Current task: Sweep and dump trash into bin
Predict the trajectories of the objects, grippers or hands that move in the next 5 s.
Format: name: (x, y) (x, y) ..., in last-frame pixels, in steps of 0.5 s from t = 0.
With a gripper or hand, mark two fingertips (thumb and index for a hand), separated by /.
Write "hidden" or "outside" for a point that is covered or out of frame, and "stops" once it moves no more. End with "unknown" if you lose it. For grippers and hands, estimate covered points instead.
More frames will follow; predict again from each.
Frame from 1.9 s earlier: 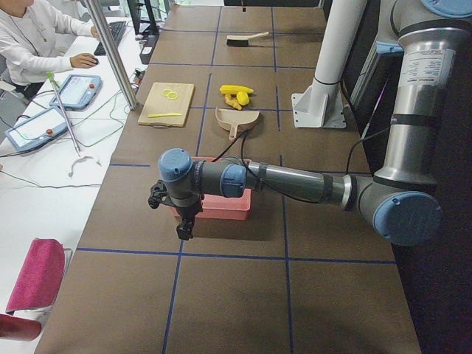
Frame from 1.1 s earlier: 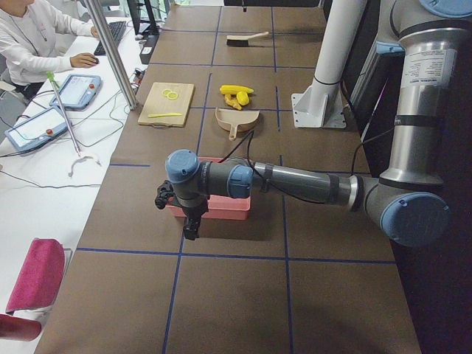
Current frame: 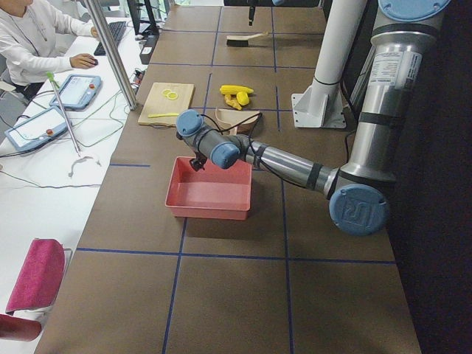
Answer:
hand brush with black bristles: (243, 40) (243, 40) (243, 40) (243, 40) (242, 40) (240, 42) (240, 45) (240, 47) (242, 55) (243, 65) (245, 73)
hand on the left: (92, 58)/(98, 60) (63, 47)/(68, 51) (58, 50)/(59, 57) (56, 54)/(54, 63) outside outside outside outside outside outside outside
robot's left gripper: (204, 166)/(220, 152) (213, 137)/(229, 126) (223, 129)/(239, 119) (227, 119)/(244, 113) (226, 120)/(244, 120) (229, 129)/(247, 129) (231, 130)/(248, 132) (229, 132)/(245, 134) (230, 133)/(236, 135) (228, 130)/(234, 132) (226, 130)/(232, 131)
robot's right gripper: (250, 25)/(251, 21) (255, 34)/(256, 29) (260, 39)/(260, 33) (259, 39)/(259, 37) (258, 39)/(258, 37) (257, 42)/(257, 40) (257, 43)/(256, 41) (257, 45)/(257, 44) (262, 53)/(261, 52) (264, 63)/(264, 61) (266, 70)/(265, 68)

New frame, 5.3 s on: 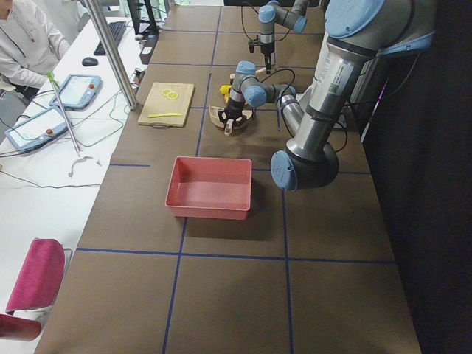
beige dustpan: (231, 118) (234, 114) (237, 110) (235, 103) (234, 100) (233, 97) (229, 93) (219, 92) (204, 96) (194, 119) (187, 151)
hand brush with black bristles: (246, 77) (246, 79) (246, 80) (246, 80) (243, 78) (241, 76) (237, 62) (235, 48) (236, 43) stops
yellow corn cob: (236, 90) (236, 90) (236, 89) (234, 89) (232, 89) (231, 89) (226, 86) (216, 84) (201, 87) (190, 109) (182, 141)
yellow oval toy potato: hidden hidden (244, 98) (248, 96) (248, 96) (247, 95) hidden hidden hidden hidden (207, 158)
tan ginger root: (232, 102) (232, 101) (232, 100) (231, 100) (230, 99) (228, 98) (223, 95) (214, 94) (199, 99) hidden hidden
robot's left gripper: (225, 130)/(231, 131) (226, 127)/(232, 129) (229, 122)/(234, 124) (228, 113)/(233, 115) (228, 110)/(234, 112) (228, 110)/(234, 111) (227, 110)/(232, 111) (219, 106)/(225, 107) (208, 112)/(215, 112) (188, 139)/(196, 140) (179, 177)/(188, 179)
robot's right gripper: (268, 73)/(268, 71) (269, 75)/(268, 72) (268, 77)/(267, 75) (267, 79)/(266, 77) (267, 80)/(266, 77) (265, 77)/(265, 74) (258, 63)/(258, 61) (255, 48)/(255, 46) (254, 42)/(255, 40) (255, 40)/(255, 38) (256, 39)/(256, 37)

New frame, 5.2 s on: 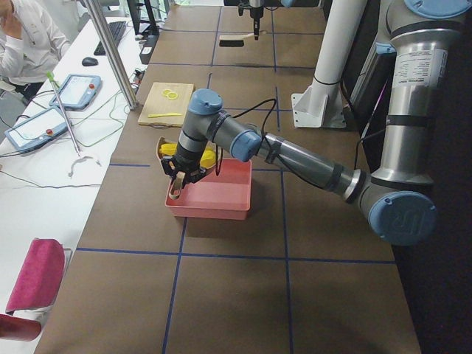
beige dustpan: (184, 161) (188, 180) (188, 189) (187, 189) (201, 148) (220, 122) (232, 117) (231, 119) (231, 122) stops
hand brush with black bristles: (237, 40) (237, 40) (237, 40) (237, 40) (237, 39) (237, 38) (238, 36) (241, 33) (244, 35) (247, 38) (247, 40)
yellow corn cob: (179, 150) (188, 171) (195, 177) (202, 174) stops
yellow oval toy potato: (207, 158) (203, 176) (213, 182) (232, 179) stops
tan ginger root: hidden (184, 184) (188, 190) (195, 200) stops
robot's left gripper: (174, 184)/(183, 187) (159, 196)/(168, 201) (154, 196)/(163, 201) (154, 193)/(163, 198) (172, 157)/(180, 160) (212, 132)/(219, 133) (227, 132)/(233, 133) (226, 132)/(232, 132) (226, 134)/(232, 135) (220, 128)/(233, 131) (194, 136)/(214, 137)
robot's right gripper: (256, 39)/(256, 37) (256, 39)/(256, 37) (256, 39)/(256, 37) (256, 39)/(256, 37) (256, 39)/(256, 37) (255, 38)/(256, 36) (256, 36)/(256, 33) (259, 30)/(259, 28) (263, 31)/(263, 29) (266, 33)/(265, 31) (266, 37)/(265, 35)

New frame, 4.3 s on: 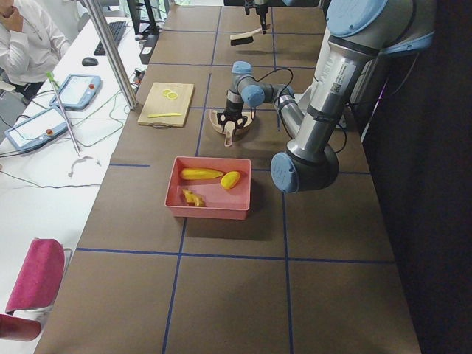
robot's left gripper: (225, 132)/(232, 134) (201, 129)/(221, 132) (189, 145)/(210, 144) (181, 153)/(203, 152) (177, 157)/(200, 156) (177, 157)/(200, 156) (178, 156)/(200, 156) (174, 166)/(198, 163) (171, 212)/(192, 196) (186, 233)/(195, 208) (195, 229)/(199, 203)
robot's right gripper: (264, 33)/(264, 30) (266, 36)/(266, 34) (265, 37)/(265, 35) (262, 36)/(262, 34) (262, 38)/(262, 36) (262, 39)/(262, 37) (263, 40)/(263, 36) (260, 34)/(260, 28) (254, 22)/(254, 16) (246, 13)/(246, 7) (237, 5)/outside

